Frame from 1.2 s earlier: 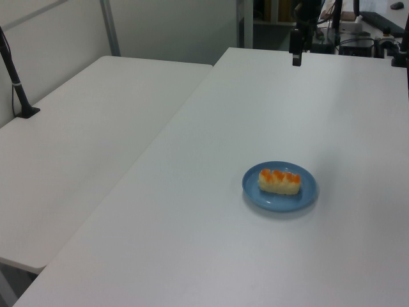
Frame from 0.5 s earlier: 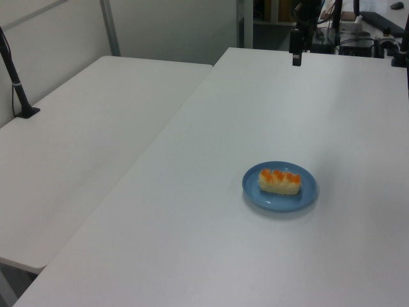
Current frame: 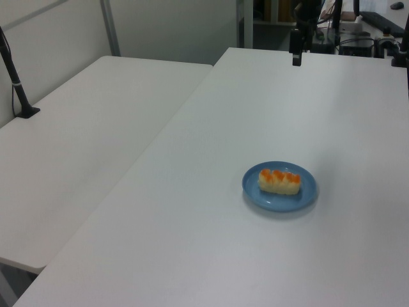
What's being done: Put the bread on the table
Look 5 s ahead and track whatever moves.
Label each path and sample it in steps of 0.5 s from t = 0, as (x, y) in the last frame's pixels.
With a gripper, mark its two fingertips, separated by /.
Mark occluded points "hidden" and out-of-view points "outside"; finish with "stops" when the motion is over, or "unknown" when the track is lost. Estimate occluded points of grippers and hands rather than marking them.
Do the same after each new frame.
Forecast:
yellow bread with orange top: (279, 182) (279, 182) (279, 182) (279, 182) (279, 182) (279, 182) (280, 182) (278, 179) (278, 148) (282, 126) (282, 127)
gripper: (307, 51)/(297, 66) (306, 52)/(296, 66) (304, 58)/(295, 72) (302, 76)/(295, 92) (286, 129)/(281, 147) (283, 160)/(279, 182) (281, 170)/(277, 192) (279, 182)/(277, 191) (277, 151)/(275, 160) (286, 119)/(284, 127) (283, 118)/(279, 134)

